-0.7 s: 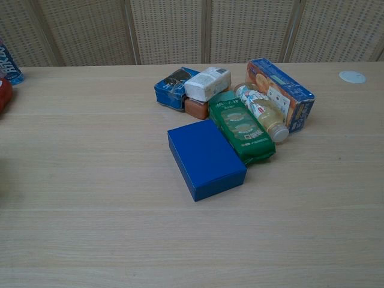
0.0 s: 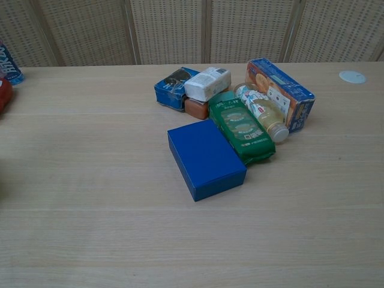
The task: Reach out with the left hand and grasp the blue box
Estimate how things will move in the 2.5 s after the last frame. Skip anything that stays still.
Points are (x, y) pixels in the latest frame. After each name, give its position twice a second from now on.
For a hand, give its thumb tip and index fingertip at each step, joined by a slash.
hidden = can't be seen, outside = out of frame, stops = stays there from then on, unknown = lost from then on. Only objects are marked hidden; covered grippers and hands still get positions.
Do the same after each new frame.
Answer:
left robot hand: outside (77, 142)/(144, 83) (140, 160)/(214, 122) (171, 174)/(245, 146) (186, 180)/(257, 159) (190, 181)/(254, 163)

